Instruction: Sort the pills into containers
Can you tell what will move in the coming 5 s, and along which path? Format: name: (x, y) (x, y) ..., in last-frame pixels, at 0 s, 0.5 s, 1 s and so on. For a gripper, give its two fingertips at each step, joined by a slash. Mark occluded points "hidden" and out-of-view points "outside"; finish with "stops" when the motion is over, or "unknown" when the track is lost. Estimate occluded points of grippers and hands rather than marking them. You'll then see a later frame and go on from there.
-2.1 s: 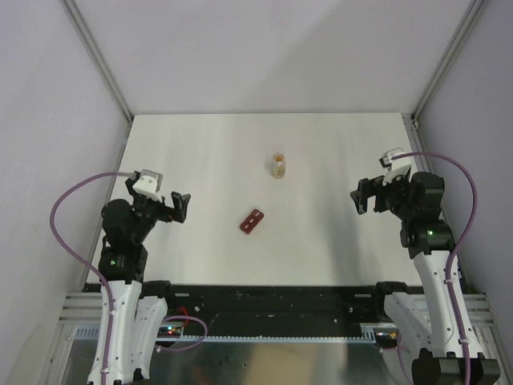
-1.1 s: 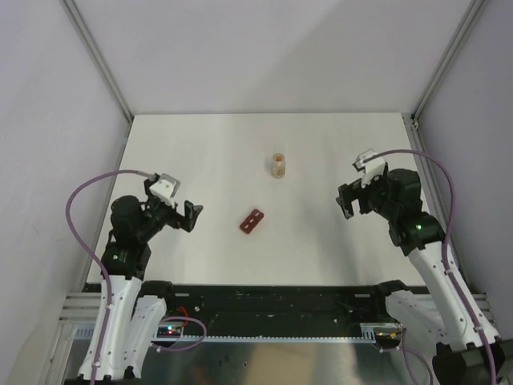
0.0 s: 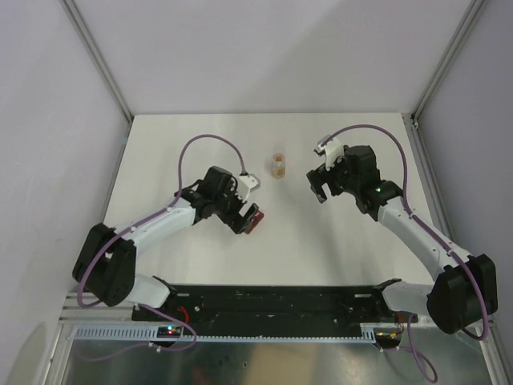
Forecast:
red pill organizer: (252, 221) (252, 221) (252, 221) (252, 221) (258, 223) (265, 224) (267, 228) (269, 230) (269, 229) (269, 225) hidden
robot's left gripper: (233, 210)/(250, 227) (240, 220)/(254, 235) (242, 221)/(253, 233) (245, 225)/(252, 233) (250, 224)/(254, 234) (255, 225)/(257, 236) (257, 230)/(258, 242) (259, 231)/(260, 244) (259, 230)/(260, 243) (257, 223)/(259, 236) (255, 220)/(257, 233)
robot's right gripper: (312, 187)/(334, 170) (317, 188)/(340, 172) (320, 188)/(342, 172) (319, 189)/(342, 173) (309, 202)/(326, 180) (287, 224)/(290, 195) (280, 236)/(278, 209) (276, 233)/(274, 212) (276, 231)/(274, 220) (273, 222)/(272, 211) (273, 222)/(274, 206)

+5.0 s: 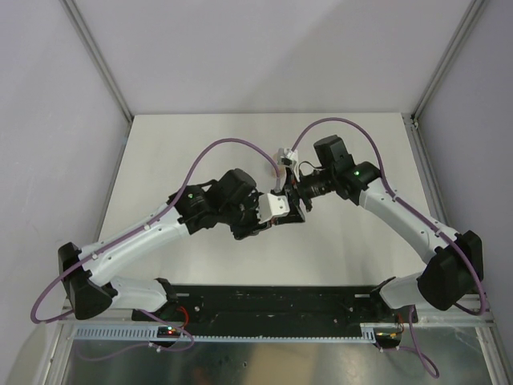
red pill organizer: hidden hidden (268, 229) (269, 231) (269, 232) (266, 229) (261, 220) hidden (262, 223) stops
robot's left gripper: (255, 220)/(257, 233) (255, 226)/(257, 239) (255, 226)/(257, 239) (256, 229)/(258, 242) (257, 230)/(259, 243) (251, 225)/(253, 238) (247, 219)/(251, 230) (252, 223)/(257, 232) (254, 224)/(259, 234) (252, 218)/(262, 239) (247, 194)/(261, 218)
robot's right gripper: (274, 222)/(275, 206) (275, 227)/(277, 207) (274, 224)/(276, 205) (272, 214)/(277, 196) (270, 210)/(277, 194) (278, 196)/(287, 180) (290, 169)/(306, 154) (286, 158)/(304, 147) (282, 150)/(300, 141) (278, 150)/(296, 141) (272, 160)/(288, 150)

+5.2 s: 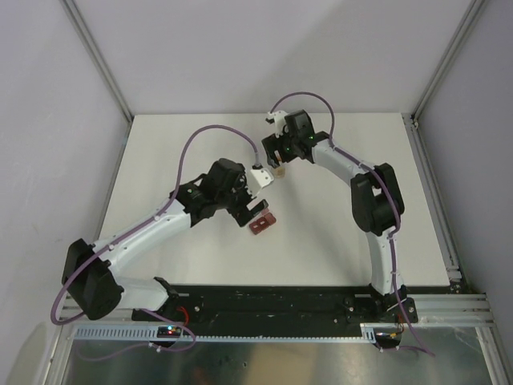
clear pill bottle: (278, 166) (278, 166) (279, 167) (277, 164) (275, 161) (277, 167) (278, 168) (277, 171) (276, 173) (276, 179) (277, 187)
orange bottle cap: (278, 158) (278, 158) hidden hidden (283, 152) (285, 156) (286, 158) (287, 159) (287, 161) (287, 166) (288, 176)
robot's left gripper: (240, 190)/(255, 214) (234, 189)/(250, 212) (233, 188)/(249, 212) (240, 174)/(257, 198) (250, 156)/(269, 179) (262, 159)/(278, 183) (273, 168)/(282, 182) (271, 171)/(279, 185) (271, 175)/(279, 190) (269, 177)/(278, 191) (276, 196)/(279, 211)
robot's right gripper: (269, 163)/(286, 153) (270, 166)/(286, 156) (273, 167)/(283, 160) (272, 162)/(281, 155) (272, 161)/(278, 152) (275, 164)/(280, 156) (276, 164)/(280, 157) (285, 162)/(292, 149) (286, 163)/(292, 153) (285, 166)/(287, 162) (289, 185)/(289, 174)

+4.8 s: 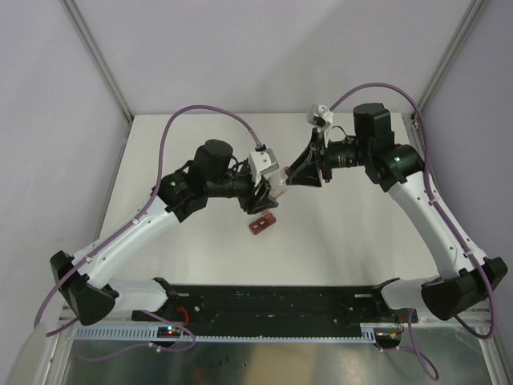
clear pill bottle: (277, 184) (278, 191) (275, 179) (273, 173) (273, 172) (275, 182) (277, 195) (276, 186) (274, 176) (273, 175) (275, 189)
orange bottle cap: (288, 172) (289, 182) (285, 170) hidden hidden hidden (289, 188) (286, 177) hidden hidden (290, 188)
robot's left gripper: (272, 190)/(278, 205) (272, 197)/(276, 213) (261, 181)/(270, 197) (253, 173)/(263, 188) (254, 171)/(264, 186) (262, 183)/(270, 199) (272, 202)/(274, 219) (264, 190)/(271, 207) (256, 175)/(266, 190) (255, 173)/(265, 188) (270, 194)/(275, 211)
robot's right gripper: (287, 179)/(288, 171) (291, 193)/(293, 165) (283, 162)/(292, 144) (278, 161)/(285, 151) (276, 165)/(279, 160) (280, 178)/(280, 168) (288, 200)/(286, 171) (286, 171)/(290, 147) (275, 168)/(280, 157) (275, 170)/(277, 163) (286, 191)/(285, 178)

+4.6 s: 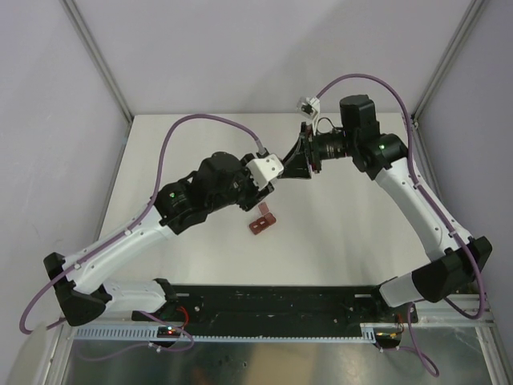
clear pill bottle: (273, 176) (277, 194) (277, 200) (275, 192) (274, 184) (273, 178) (275, 187) (273, 200) (262, 200) (257, 199) (256, 199)
orange bottle cap: hidden (290, 188) (290, 192) (286, 183) (284, 175) (282, 169) (288, 174) (304, 163) hidden hidden hidden
robot's left gripper: (257, 177)/(267, 192) (273, 199)/(276, 217) (272, 205)/(274, 223) (265, 195)/(271, 211) (258, 181)/(267, 196) (255, 176)/(265, 191) (265, 192)/(271, 208) (266, 205)/(269, 221) (253, 200)/(258, 217) (248, 200)/(254, 217) (246, 200)/(252, 217)
robot's right gripper: (277, 174)/(279, 166) (288, 196)/(287, 183) (290, 202)/(287, 173) (287, 189)/(289, 160) (276, 172)/(282, 158) (276, 170)/(278, 165) (285, 185)/(284, 174) (299, 172)/(301, 160) (316, 173)/(324, 166) (322, 185)/(330, 180) (322, 194)/(329, 190)

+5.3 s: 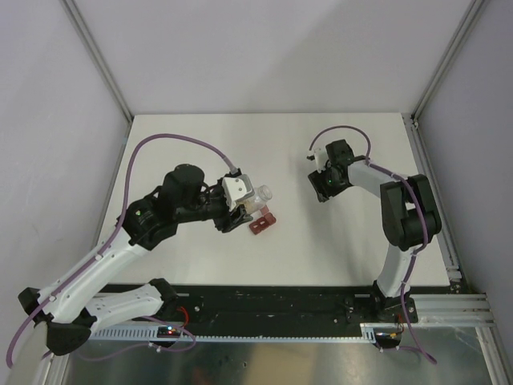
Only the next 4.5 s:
red pill organizer: (262, 223) (262, 223) (262, 223) (262, 223) (262, 223) (261, 221) (260, 217) (261, 213) (271, 213) (277, 212)
clear pill bottle: (256, 200) (255, 199) (250, 198) (244, 196) (244, 197) (244, 197) (244, 197) (244, 197) (248, 194) (252, 190)
robot's left gripper: (246, 200)/(252, 217) (245, 201)/(252, 218) (238, 198)/(246, 214) (233, 197)/(241, 213) (232, 197)/(240, 213) (232, 197)/(240, 213) (232, 197)/(240, 213) (233, 198)/(241, 213) (237, 196)/(245, 210) (240, 195)/(249, 208)
robot's right gripper: (320, 200)/(332, 193) (317, 202)/(332, 192) (291, 202)/(303, 186) (270, 205)/(279, 188) (261, 213)/(267, 197) (260, 215)/(263, 204) (264, 211)/(265, 208) (272, 206)/(272, 205) (285, 206)/(285, 206) (290, 207)/(290, 206)

